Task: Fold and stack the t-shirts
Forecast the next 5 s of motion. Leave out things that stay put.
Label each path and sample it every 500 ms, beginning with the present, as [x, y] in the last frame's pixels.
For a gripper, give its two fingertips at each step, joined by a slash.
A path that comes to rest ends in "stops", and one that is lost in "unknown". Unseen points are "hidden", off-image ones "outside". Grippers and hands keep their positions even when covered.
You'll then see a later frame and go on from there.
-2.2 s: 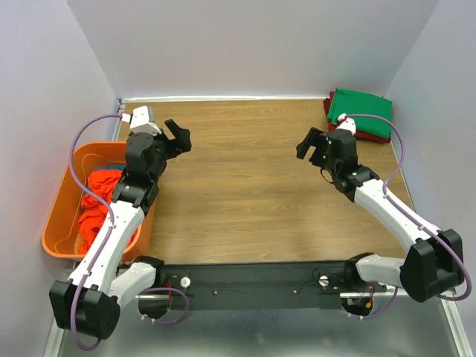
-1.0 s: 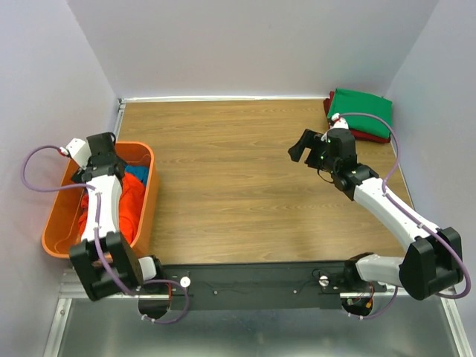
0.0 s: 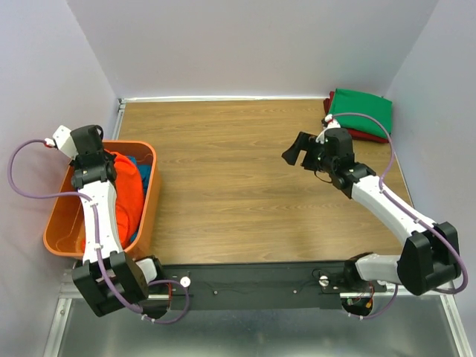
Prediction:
orange t-shirt: [114, 199] [112, 176] [119, 185] [123, 190] [123, 190] [108, 166] [139, 111] [213, 112] [242, 162] stops
blue t-shirt: [129, 186] [129, 177] [126, 177] [125, 177] [125, 177] [125, 178] [124, 179] [121, 179] stops
robot's left gripper: [103, 161]/[103, 161] [83, 122]/[83, 122] [85, 146]/[92, 136] [96, 173]/[102, 161] [111, 185]/[111, 184] [72, 131]/[72, 131] [85, 2]/[85, 2] [196, 10]/[198, 9] [205, 115]/[215, 109] [210, 176]/[217, 172] [215, 194]/[223, 190]
robot's right gripper: [283, 155]/[304, 159] [276, 157]/[296, 161] [273, 161]/[292, 164] [272, 162]/[291, 166] [271, 164]/[289, 167] [269, 165]/[287, 168] [268, 165]/[286, 169] [277, 150]/[296, 153] [284, 160]/[304, 165] [283, 171]/[300, 177] [283, 168]/[293, 172]

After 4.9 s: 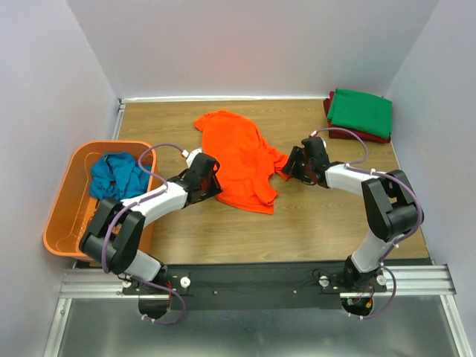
orange t-shirt: [240, 161] [245, 159] [255, 156] [254, 158] [252, 158] [250, 158] stops
robot's left gripper: [214, 192]/[222, 188] [218, 188]/[218, 188] [184, 162]/[184, 162] [187, 166]/[187, 166] [184, 163]/[184, 163] [182, 163]/[182, 163] stops
robot's right gripper: [282, 170]/[296, 175] [292, 162]/[293, 162] [339, 130]/[340, 130] [330, 139]/[341, 149] [330, 160]/[340, 168] [342, 151]/[350, 158] [340, 167]/[347, 174] [373, 117]/[381, 128] [325, 159]/[332, 166] [321, 169]/[328, 176] [327, 167]/[327, 167]

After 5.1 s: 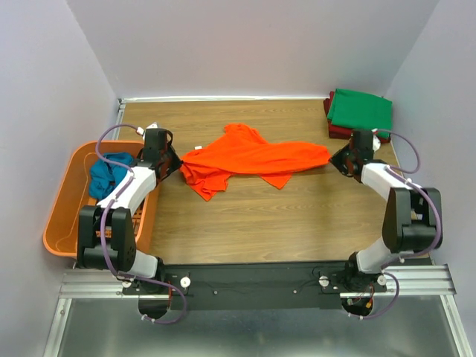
orange t-shirt: [248, 158] [254, 154] [237, 138] [241, 136] [254, 109] [253, 90] [252, 140] [251, 146] stops
robot's left gripper: [180, 163]/[180, 163] [175, 149]/[175, 149] [142, 103]/[142, 103] [141, 83]/[141, 83] [176, 28]/[176, 28] [182, 85]/[182, 85] [193, 156]/[202, 150] [198, 203]/[207, 195] [199, 217]/[208, 209] [200, 217]/[205, 212] [205, 208]/[205, 208]
robot's right gripper: [331, 160]/[331, 160] [346, 129]/[346, 129] [374, 88]/[374, 88] [389, 64]/[389, 64] [356, 55]/[356, 55] [344, 108]/[344, 108] [333, 168]/[333, 168] [337, 163]/[337, 163] stops

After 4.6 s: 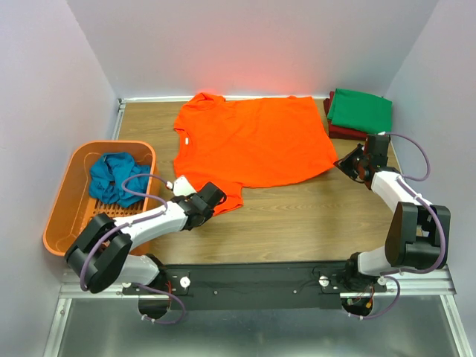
robot's left gripper: [201, 216]/[205, 213] [206, 205]/[206, 205] [205, 196]/[205, 196] [206, 202]/[206, 202] [209, 173]/[209, 173] [206, 146]/[206, 146] [202, 129]/[202, 129] [196, 125]/[196, 125] [195, 123]/[199, 121] [186, 134]/[198, 127] [190, 177]/[202, 169]
robot's right gripper: [336, 164]/[336, 164] [335, 164]/[336, 164] [337, 174]/[337, 175] [341, 179]/[341, 180] [339, 164]/[339, 164] [335, 151]/[335, 151] [333, 144]/[333, 144] [332, 142]/[332, 142] [327, 137]/[335, 145] [331, 146]/[342, 157] [329, 162]/[339, 173]

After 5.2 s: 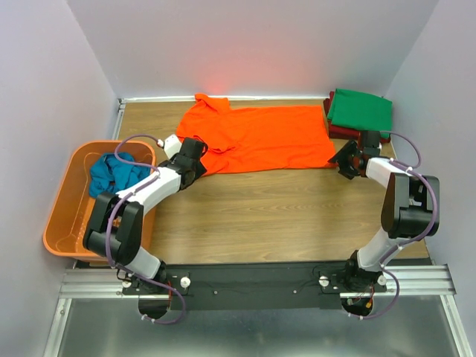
robot's left gripper: [187, 178]/[198, 170] [182, 170]/[193, 161] [180, 169]/[190, 162] [184, 167]/[192, 161] [188, 163]/[188, 163] [186, 160]/[186, 160] [185, 150]/[185, 150] [186, 149]/[186, 149] [181, 144]/[191, 142] [186, 145]/[190, 143] [188, 161]/[190, 160]

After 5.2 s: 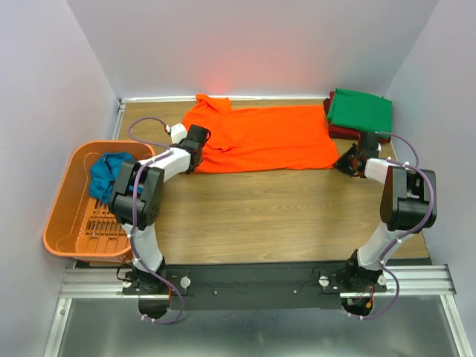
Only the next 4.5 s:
orange t-shirt: [256, 138] [255, 140] [256, 150] [260, 162] [264, 166] stops
robot's left gripper: [186, 165]/[187, 165] [182, 167]/[183, 167] [177, 184]/[177, 184] [183, 201]/[183, 201] [181, 198]/[181, 198] [182, 156]/[192, 151] [195, 149]/[204, 145] [197, 161]/[205, 156] [201, 160]/[203, 159] [203, 156]/[203, 156]
robot's right gripper: [334, 165]/[335, 165] [335, 165]/[335, 165] [340, 175]/[340, 175] [344, 188]/[344, 188] [344, 192]/[355, 207] [303, 159]/[320, 167] [243, 159]/[259, 157] [223, 170]/[237, 164] [221, 173]/[234, 168] [223, 175]/[231, 171]

